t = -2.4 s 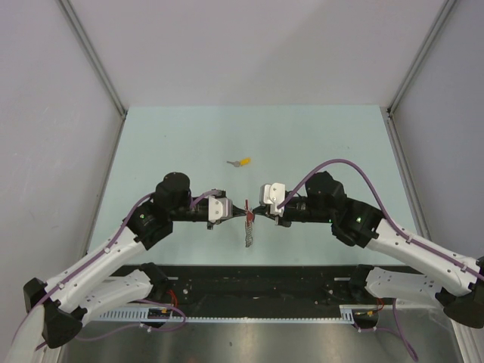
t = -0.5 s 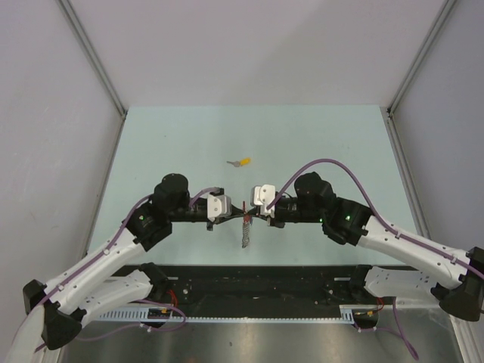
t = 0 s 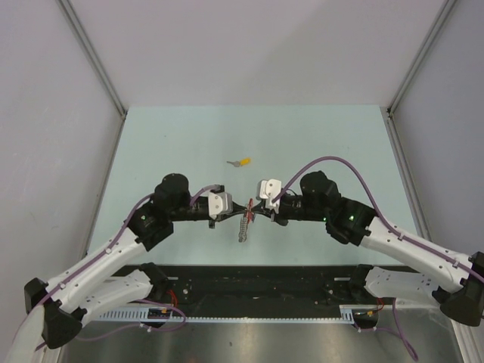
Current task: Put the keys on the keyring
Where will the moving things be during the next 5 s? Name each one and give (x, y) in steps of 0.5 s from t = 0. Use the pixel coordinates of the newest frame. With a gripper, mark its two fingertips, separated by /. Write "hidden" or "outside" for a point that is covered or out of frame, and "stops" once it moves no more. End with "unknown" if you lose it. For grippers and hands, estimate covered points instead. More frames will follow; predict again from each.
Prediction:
metal keyring holder with red handle: (246, 220) (238, 218) (240, 220) (240, 216) (243, 212) (241, 212) (241, 209) (242, 209) (244, 211) stops
key with red tag: (250, 215) (240, 212) (232, 218) (236, 213) (240, 210) (236, 209) (237, 207) (238, 207) (236, 210) stops
robot's left gripper: (247, 210)/(247, 210) (238, 206)/(238, 206) (236, 204)/(236, 204) (240, 199)/(240, 199) (242, 196)/(242, 196) (242, 195)/(242, 195) (241, 194)/(241, 194) (241, 193)/(241, 193) (243, 193)/(243, 193) (240, 199)/(241, 200) (237, 194)/(244, 202)
robot's right gripper: (252, 209)/(252, 209) (268, 201)/(268, 201) (277, 209)/(278, 208) (267, 198)/(277, 192) (247, 197)/(255, 189) (244, 193)/(249, 188) (243, 192)/(246, 189) (243, 192)/(245, 189) (243, 191)/(243, 191) (247, 195)/(247, 195) (248, 196)/(248, 196)

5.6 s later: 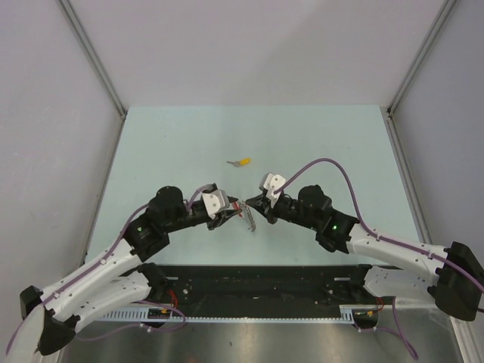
metal keyring holder with red handle: (246, 215) (246, 219) (244, 216) (246, 214) (248, 215) (248, 214) (251, 215) (262, 215) (266, 215) stops
key with red tag: (240, 212) (243, 214) (242, 211) (242, 211) (246, 209) (247, 208) (249, 208) hidden hidden (282, 194) (282, 194)
robot's left gripper: (238, 200)/(241, 209) (240, 204)/(243, 213) (236, 197)/(239, 205) (241, 196)/(244, 204) (244, 197)/(247, 201) (245, 198)/(246, 200) (245, 198)/(245, 199) (241, 196)/(243, 198) (223, 188)/(237, 200) (215, 185)/(231, 198) (216, 186)/(232, 200)
robot's right gripper: (246, 201)/(246, 201) (245, 203)/(245, 203) (248, 199)/(248, 199) (250, 198)/(250, 198) (250, 198)/(250, 198) (251, 198)/(251, 198) (250, 198)/(250, 198) (254, 194)/(256, 192) (283, 191)/(292, 189) (284, 204)/(290, 204) (282, 202)/(286, 202)

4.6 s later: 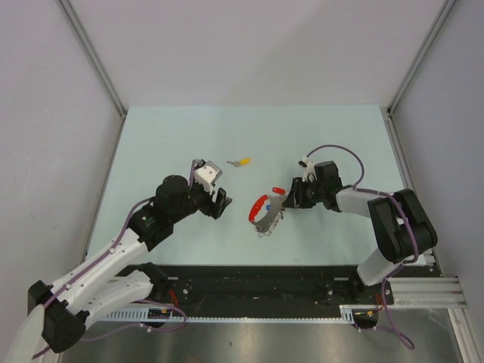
metal keyring holder with red handle: (266, 215) (265, 214) (253, 217) (237, 224) (238, 227) stops
key with red tag: (282, 194) (282, 194) (281, 194) hidden (247, 202) stops
robot's left gripper: (215, 185)/(231, 199) (216, 186)/(231, 199) (214, 185)/(230, 199) (211, 184)/(227, 198) (209, 183)/(226, 197) (200, 182)/(220, 195) stops
robot's right gripper: (283, 204)/(289, 204) (282, 202)/(285, 201) (272, 202)/(272, 202) (251, 217)/(255, 214) (258, 210)/(265, 207) (257, 207)/(263, 206) (256, 211)/(260, 211) (256, 210)/(258, 210) (254, 209)/(259, 209) (249, 217)/(255, 216) (250, 209)/(259, 208)

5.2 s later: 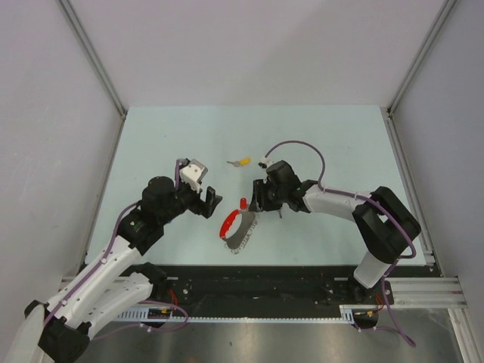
robot's left gripper: (202, 183)/(221, 196) (202, 183)/(221, 196) (202, 183)/(221, 196) (201, 183)/(220, 197) (197, 181)/(217, 195) (192, 178)/(213, 192) stops
robot's right gripper: (250, 209)/(258, 208) (249, 211)/(257, 210) (252, 212)/(260, 211) (263, 211)/(269, 206) (261, 222)/(264, 216) (240, 229)/(244, 222) (256, 214)/(258, 208) (253, 217)/(254, 212) (251, 219)/(251, 215) (249, 220)/(250, 213) (249, 214)/(249, 212)

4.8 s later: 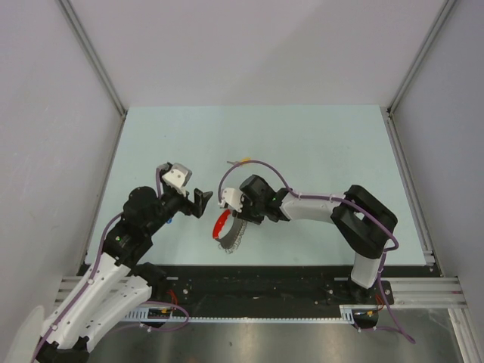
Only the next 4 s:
metal keyring holder with red handle: (230, 230) (231, 228) (233, 226) (237, 217) (239, 208) (241, 210) (242, 214) (239, 216) (240, 220)
key with red tag: hidden hidden hidden hidden (235, 197) (236, 206) (236, 214) (234, 217) hidden
robot's left gripper: (190, 178)/(211, 191) (190, 178)/(211, 191) (190, 178)/(212, 191) (194, 178)/(214, 193) (209, 180)/(225, 200) (228, 188)/(235, 209) (237, 193)/(241, 210) (239, 193)/(242, 214) (244, 208)/(244, 216)
robot's right gripper: (248, 218)/(249, 211) (249, 214)/(249, 212) (250, 212)/(250, 212) (247, 200)/(247, 200) (249, 188)/(249, 188) (248, 195)/(248, 195) (247, 200)/(247, 200) (246, 202)/(246, 202) (243, 206)/(243, 206)

